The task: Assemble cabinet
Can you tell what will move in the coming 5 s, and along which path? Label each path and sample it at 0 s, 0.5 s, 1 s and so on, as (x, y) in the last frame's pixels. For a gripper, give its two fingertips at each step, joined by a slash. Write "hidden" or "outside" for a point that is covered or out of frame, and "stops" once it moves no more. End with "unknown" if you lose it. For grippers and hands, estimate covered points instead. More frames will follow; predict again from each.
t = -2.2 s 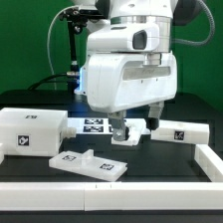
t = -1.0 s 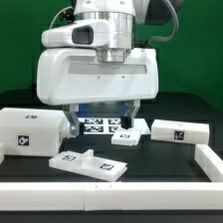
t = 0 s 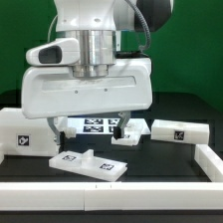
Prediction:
white cabinet door with handle: (88, 166) (88, 166) (88, 166) (82, 167) (53, 174) (39, 175) stops
gripper: (63, 143)/(112, 139) (62, 154)/(109, 153) (68, 157)/(107, 157) (83, 157)/(89, 157) (51, 164)/(55, 164) (37, 165)/(41, 165) (26, 148)/(61, 147) (47, 134)/(95, 133) (60, 128)/(109, 127) (76, 125)/(119, 122) (101, 128)/(116, 123)

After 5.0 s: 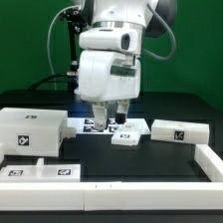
gripper: (101, 128)/(116, 123) (86, 131)/(96, 122) (102, 133)/(99, 124) (110, 136)/(111, 128) (124, 136)/(125, 126) (103, 125)/(111, 112) (101, 134)/(107, 119) (84, 137)/(90, 119) (79, 144)/(84, 125) (77, 148)/(78, 128) (81, 151)/(80, 132)

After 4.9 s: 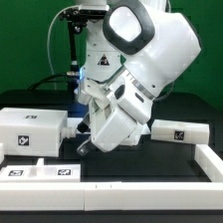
gripper: (81, 151)/(80, 132) (80, 151)/(80, 132) (80, 147)/(84, 133) (78, 147)/(84, 134) (75, 142)/(83, 131) (75, 144)/(83, 130) (64, 140)/(73, 123) (61, 137)/(68, 124) (63, 132)/(65, 128) (63, 132)/(65, 127) (62, 135)/(67, 126)

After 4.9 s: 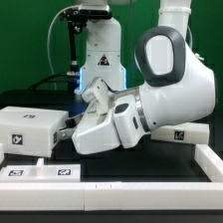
white cabinet body: (28, 131) (28, 131) (28, 131) (28, 131) (28, 131) (30, 128) (43, 114) (52, 112) (59, 102) (69, 88) (80, 85)
gripper: (63, 133)/(66, 127) (62, 143)/(71, 127) (61, 144)/(70, 128) (61, 147)/(69, 130) (64, 141)/(66, 135) (64, 140)/(66, 135) (78, 100)/(80, 97) (77, 80)/(81, 79) (77, 77)/(80, 76) (90, 49)/(96, 51) (98, 46)/(105, 48)

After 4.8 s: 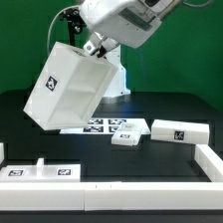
white cabinet body: (69, 87) (95, 82) (115, 86) (132, 88) (137, 88) (164, 103) (173, 114) (159, 129) (150, 137) (149, 137) (148, 140)
gripper: (90, 52)/(96, 54) (118, 43)/(127, 45) (121, 46)/(129, 48) (142, 49)/(153, 50) (144, 47)/(154, 49) (164, 54)/(175, 56) (164, 63)/(175, 65) (156, 81)/(167, 85) (146, 88)/(157, 91) stops

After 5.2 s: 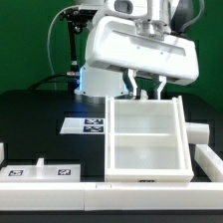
white cabinet body: (147, 143) (148, 161) (148, 161) (148, 161) (148, 161) (148, 161) (148, 161) (148, 161) (148, 161) (148, 161) (146, 162)
gripper: (138, 99)/(150, 101) (146, 104)/(157, 105) (150, 114)/(159, 115) (112, 112)/(149, 116) (109, 114)/(150, 117) (115, 127)/(166, 126) (112, 137)/(159, 133) (121, 152)/(162, 143) (121, 172)/(144, 156) (124, 170)/(141, 159) (130, 165)/(134, 162)

